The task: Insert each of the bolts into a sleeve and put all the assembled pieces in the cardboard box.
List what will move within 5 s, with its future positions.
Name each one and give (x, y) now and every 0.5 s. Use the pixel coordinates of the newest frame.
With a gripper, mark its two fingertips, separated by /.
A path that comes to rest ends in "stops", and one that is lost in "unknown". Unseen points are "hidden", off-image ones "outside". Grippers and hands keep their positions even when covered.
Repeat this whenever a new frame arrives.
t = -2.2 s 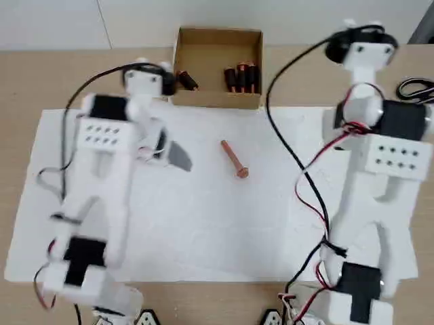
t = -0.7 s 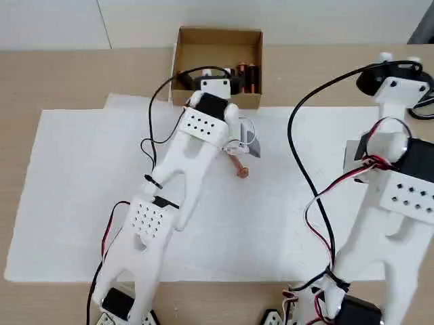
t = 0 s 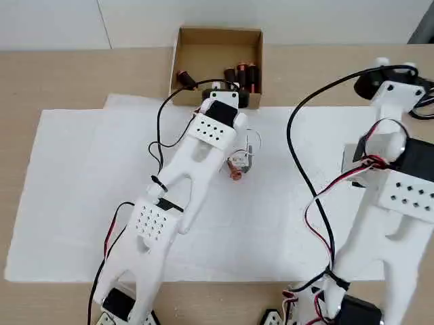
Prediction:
copper-coloured bolt: (231, 161) (229, 161) (253, 135) (237, 123) (188, 152) (188, 162) (189, 172) (189, 178) stops
left gripper: (222, 165)/(244, 172) (223, 167)/(233, 171) (245, 138)/(255, 145) (224, 120)/(227, 131) (174, 146)/(172, 158) (175, 134)/(180, 149) (177, 122)/(188, 141) (178, 126)/(194, 141) (176, 153)/(199, 155) (174, 180)/(204, 169) (175, 182)/(200, 173)
right gripper: (352, 162)/(367, 165) (351, 162)/(366, 166) (351, 162)/(366, 166) (351, 162)/(366, 166) (351, 162)/(366, 166) (345, 161)/(360, 164) (338, 160)/(353, 162) (334, 159)/(349, 161) stops

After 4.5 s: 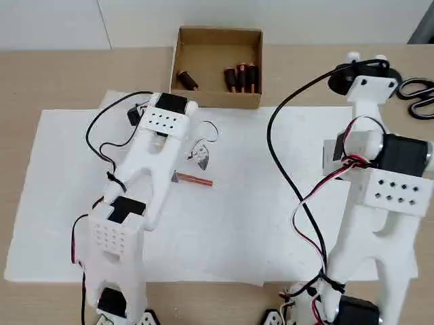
copper-coloured bolt: (189, 178) (187, 178) (186, 179) (197, 175) (209, 164) (184, 154) (177, 167) (174, 172) (175, 169) (177, 166) (179, 163)
small white paper sheet: (185, 188) (183, 188) (179, 190) (180, 196) (189, 196) stops
left gripper: (174, 180)/(204, 169) (175, 182)/(200, 173) (177, 185)/(196, 177) (194, 181)/(202, 176) (205, 167)/(214, 165) (182, 150)/(192, 155) (178, 156)/(188, 160) (175, 159)/(185, 163) (173, 163)/(184, 168) stops
right gripper: (335, 157)/(350, 159) (335, 157)/(350, 159) (335, 157)/(350, 159) (335, 157)/(350, 159) (335, 157)/(350, 159) (334, 156)/(349, 158) (327, 154)/(342, 156) (323, 155)/(338, 157) stops

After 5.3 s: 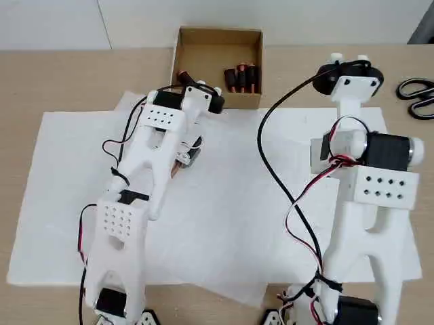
copper-coloured bolt: (180, 162) (197, 140) (176, 132) (169, 155) (173, 141) (178, 127) (197, 132) (216, 136) (224, 140) (229, 144) (230, 147)
black sleeve: hidden hidden hidden (279, 156) (274, 161) (269, 166) (259, 172) (249, 179) (245, 182) (242, 185) (241, 186)
left gripper: (174, 162)/(184, 167) (191, 138)/(202, 144) (173, 123)/(184, 129) (167, 144)/(179, 148) (169, 127)/(182, 129) (171, 110)/(184, 110) (190, 121)/(205, 121) (209, 131)/(225, 131) (218, 135)/(234, 136) (223, 138)/(239, 139) (223, 141)/(240, 142)
right gripper: (322, 156)/(337, 157) (322, 156)/(337, 157) (290, 132)/(307, 129) (272, 156)/(288, 151) (264, 157)/(282, 153) (257, 159)/(276, 156) (247, 167)/(267, 163) (238, 174)/(258, 169) (235, 178)/(253, 173) (233, 182)/(250, 176) (232, 183)/(248, 177)

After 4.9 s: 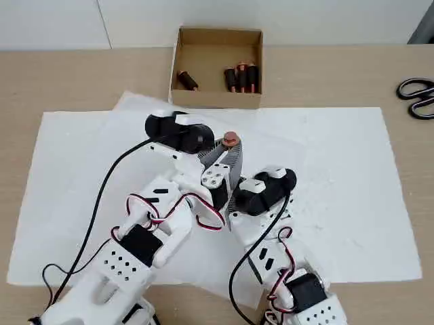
copper-coloured bolt: (230, 146) (230, 150) (233, 157) (237, 166) (240, 173) (238, 182) (244, 182) (262, 175) (267, 104) (241, 52) (220, 61)
black sleeve: (241, 186) (241, 186) (241, 186) (240, 186) (239, 186) (238, 187) (244, 186) (261, 181) (266, 111) (241, 59) (220, 64)
left gripper: (223, 141)/(239, 142) (224, 144)/(240, 145) (226, 153)/(242, 154) (230, 162)/(246, 163) (231, 169)/(249, 179) (223, 173)/(254, 196) (166, 158)/(211, 176) (56, 153)/(115, 154) (58, 168)/(116, 169) (60, 172)/(117, 174) (63, 177)/(119, 178)
right gripper: (232, 183)/(248, 177) (232, 183)/(248, 177) (232, 183)/(248, 177) (231, 183)/(248, 177) (231, 183)/(248, 177) (229, 184)/(247, 178) (234, 180)/(253, 177) (252, 173)/(271, 171) (257, 107)/(275, 103) (233, 58)/(248, 53) (212, 66)/(226, 62)

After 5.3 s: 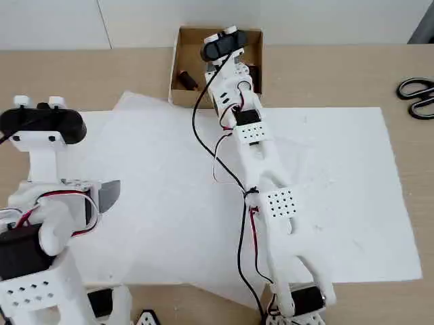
left gripper: (64, 179)/(120, 181) (64, 179)/(120, 181) (68, 185)/(127, 186) (72, 190)/(135, 190) (76, 195)/(142, 195) (89, 196)/(147, 191) (103, 197)/(154, 194) (117, 207)/(162, 213) (122, 214)/(165, 222) stops
right gripper: (210, 70)/(225, 66) (208, 57)/(242, 49) (233, 80)/(272, 72) (257, 103)/(303, 94) (281, 127)/(333, 117) (278, 151)/(324, 150) (270, 173)/(316, 171) (267, 193)/(312, 188) (267, 201)/(312, 196) stops

